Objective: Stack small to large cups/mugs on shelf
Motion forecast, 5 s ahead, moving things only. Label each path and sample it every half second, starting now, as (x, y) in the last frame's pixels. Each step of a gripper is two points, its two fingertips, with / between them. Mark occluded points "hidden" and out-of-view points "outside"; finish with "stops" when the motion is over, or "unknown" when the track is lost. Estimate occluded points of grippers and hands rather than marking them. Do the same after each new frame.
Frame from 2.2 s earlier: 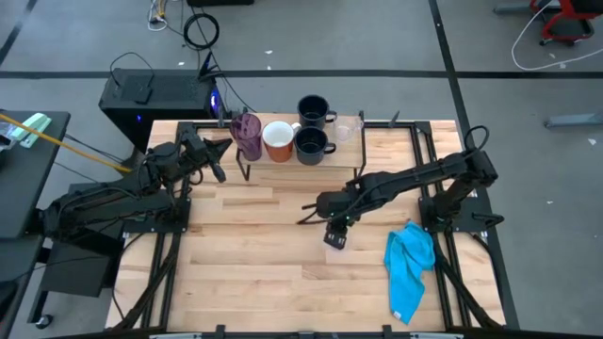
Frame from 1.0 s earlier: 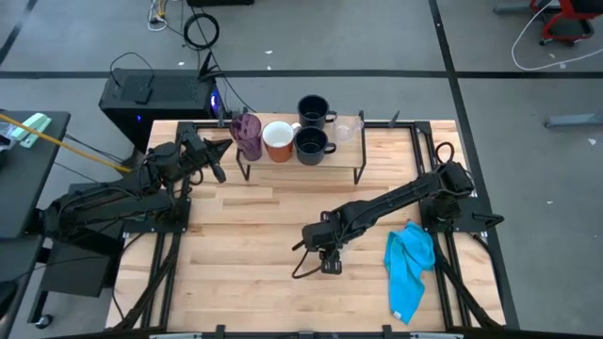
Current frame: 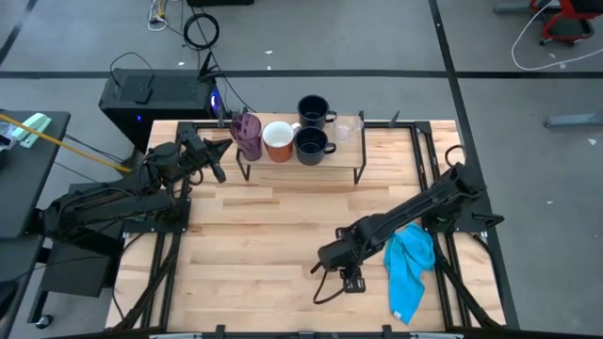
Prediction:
robot's right gripper: (344, 277)/(342, 265) (332, 277)/(331, 267) (348, 276)/(348, 266) (364, 275)/(364, 266) (343, 265)/(343, 256) (334, 246)/(336, 237) (331, 233)/(336, 221) (334, 233)/(341, 217) (348, 234)/(357, 219) (338, 249)/(340, 234) (341, 273)/(339, 259)

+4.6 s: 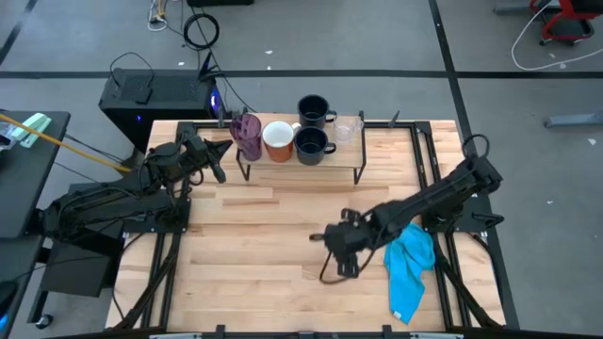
robot's right gripper: (335, 254)/(336, 239) (341, 273)/(340, 260) (359, 270)/(358, 258) (367, 267)/(366, 258) (361, 262)/(360, 252) (356, 236)/(357, 226) (344, 233)/(347, 224) (356, 223)/(360, 215) (361, 239)/(367, 226) (361, 237)/(365, 226) (357, 232)/(358, 225)

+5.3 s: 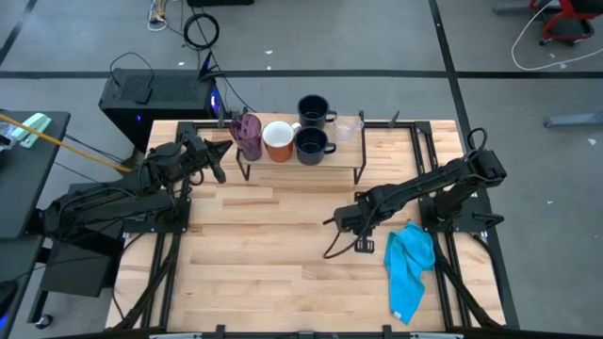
robot's right gripper: (357, 231)/(357, 228) (348, 230)/(347, 228) (343, 226)/(343, 225) (333, 222)/(333, 222) (336, 222)/(335, 221) (337, 223)/(334, 220) (336, 222)/(333, 218) (335, 222)/(333, 219) (334, 223)/(331, 218) (334, 224)/(332, 214) (358, 239)/(360, 224)

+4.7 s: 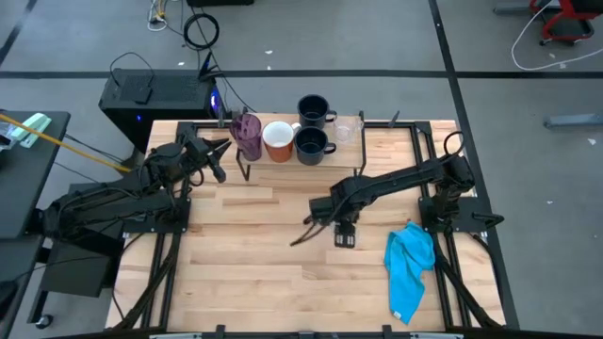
robot's right gripper: (342, 230)/(343, 219) (359, 242)/(363, 224) (358, 245)/(363, 227) (360, 236)/(365, 219) (364, 232)/(369, 215) (337, 232)/(341, 214) (334, 248)/(337, 233) (331, 240)/(334, 227) (336, 238)/(338, 230) (336, 235)/(337, 234) (333, 219)/(333, 218)

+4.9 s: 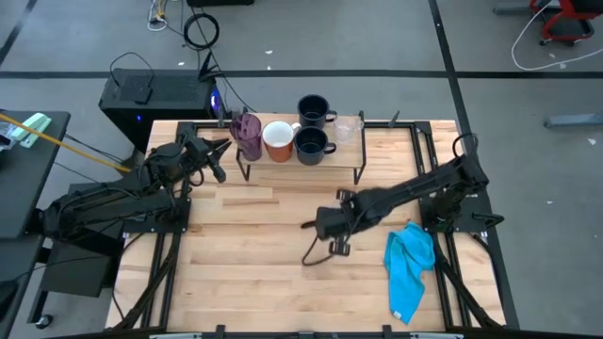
robot's right gripper: (333, 226)/(333, 226) (333, 192)/(333, 192) (338, 174)/(338, 174) (338, 177)/(338, 177) (342, 163)/(342, 162) (344, 154)/(344, 154) (342, 156)/(342, 156) (343, 156)/(344, 151) (342, 152)/(344, 143) (353, 143)/(358, 128) (374, 159)/(376, 145)

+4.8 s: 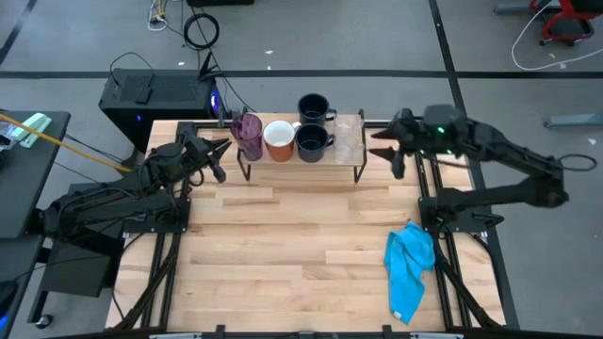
robot's left gripper: (229, 139)/(232, 142) (230, 139)/(232, 142) (229, 139)/(232, 142) (229, 139)/(232, 141) (237, 156)/(238, 159) (240, 174)/(241, 177) (235, 176)/(236, 179) stops
robot's right gripper: (366, 149)/(370, 136) (372, 175)/(373, 163) (375, 190)/(375, 180) (374, 196)/(374, 186) stops

